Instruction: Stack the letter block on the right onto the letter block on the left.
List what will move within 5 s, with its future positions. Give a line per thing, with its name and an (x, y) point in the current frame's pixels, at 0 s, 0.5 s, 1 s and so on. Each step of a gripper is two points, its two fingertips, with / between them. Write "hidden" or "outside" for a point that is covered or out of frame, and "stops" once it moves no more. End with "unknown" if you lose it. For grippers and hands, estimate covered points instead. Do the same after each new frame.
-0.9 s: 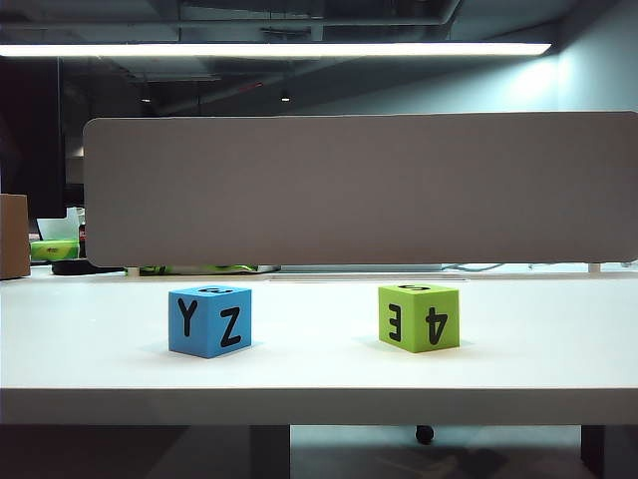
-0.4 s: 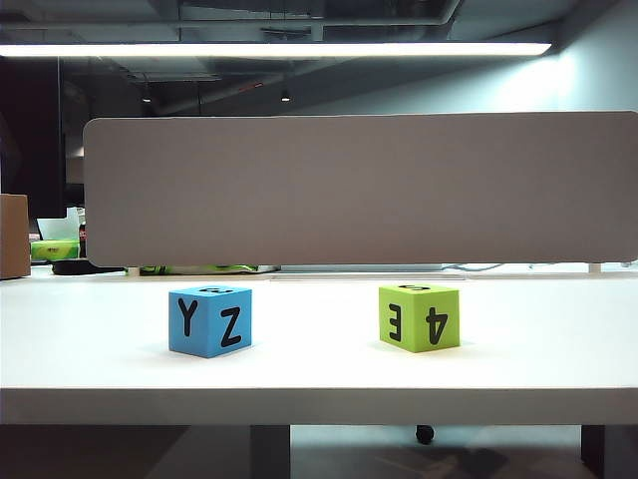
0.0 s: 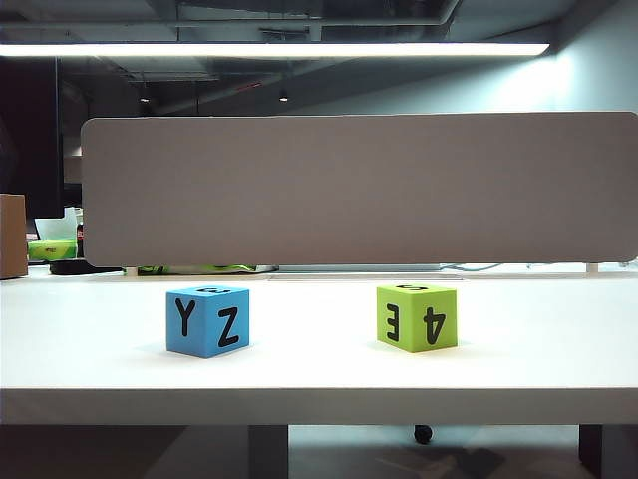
green block with numbers: (419, 317) (419, 317) (420, 317) (412, 299) (236, 199) (219, 226) (213, 251) (211, 262) stops
black robot gripper: outside outside (390, 274)/(440, 272) (388, 285)/(431, 279) (213, 182)/(259, 182) (195, 209)/(240, 208) (189, 234)/(235, 231) (192, 210)/(252, 212) outside outside outside

